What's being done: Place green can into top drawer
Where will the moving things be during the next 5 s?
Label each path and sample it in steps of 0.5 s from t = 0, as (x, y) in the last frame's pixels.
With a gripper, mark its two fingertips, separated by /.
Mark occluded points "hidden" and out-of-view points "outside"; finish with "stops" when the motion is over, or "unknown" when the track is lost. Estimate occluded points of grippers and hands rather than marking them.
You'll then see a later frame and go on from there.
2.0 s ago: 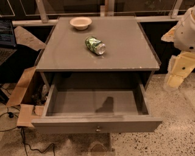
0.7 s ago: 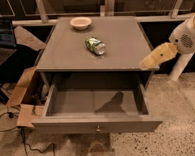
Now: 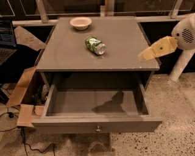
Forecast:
yellow-fingered robot gripper: (140, 58)/(152, 49) (133, 59)/(144, 48) (111, 62)/(119, 46) (105, 60)/(113, 44) (98, 59)/(106, 42) (102, 53)/(111, 38) (106, 48)/(115, 35) (101, 49)/(109, 37) (105, 48)/(112, 36) (98, 46)/(107, 35) (90, 44)/(99, 34)

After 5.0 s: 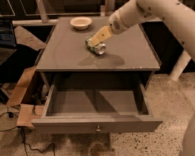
yellow-fingered robot gripper: (90, 44)/(99, 34) (85, 48)/(96, 36) (85, 48)/(96, 37) (86, 49)/(97, 38) (87, 49)/(98, 39) (85, 51)/(97, 40) (86, 51)/(97, 41) (89, 50)/(97, 43) (90, 50)/(97, 43) (90, 49)/(98, 42) (90, 49)/(97, 41)

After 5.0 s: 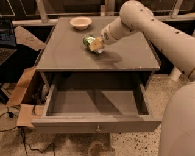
green can: (94, 44) (96, 41) (97, 40) (99, 42) (102, 47) (103, 49) (101, 55) (103, 64) (108, 73) (110, 79) (110, 82)
yellow-fingered robot gripper: (90, 49)/(97, 41) (93, 45)/(100, 38) (96, 45)/(102, 38) (100, 47)/(105, 40) (104, 53)/(108, 44) (105, 56)/(109, 47) (104, 62)/(108, 52) (105, 72)/(110, 61) (108, 82)/(112, 70) (110, 87)/(114, 76) (110, 90)/(114, 80)

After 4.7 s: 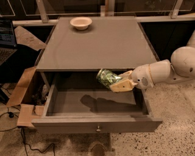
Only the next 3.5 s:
green can: (111, 80) (110, 83) (109, 87) (106, 93) (104, 100) (104, 100) (103, 101) (102, 106)
yellow-fingered robot gripper: (111, 88)/(115, 78) (110, 90)/(114, 80) (108, 94)/(113, 85) (106, 99)/(110, 91) (103, 105)/(108, 97) (103, 106)/(108, 98) (102, 106)/(108, 98) (102, 108)/(111, 98)

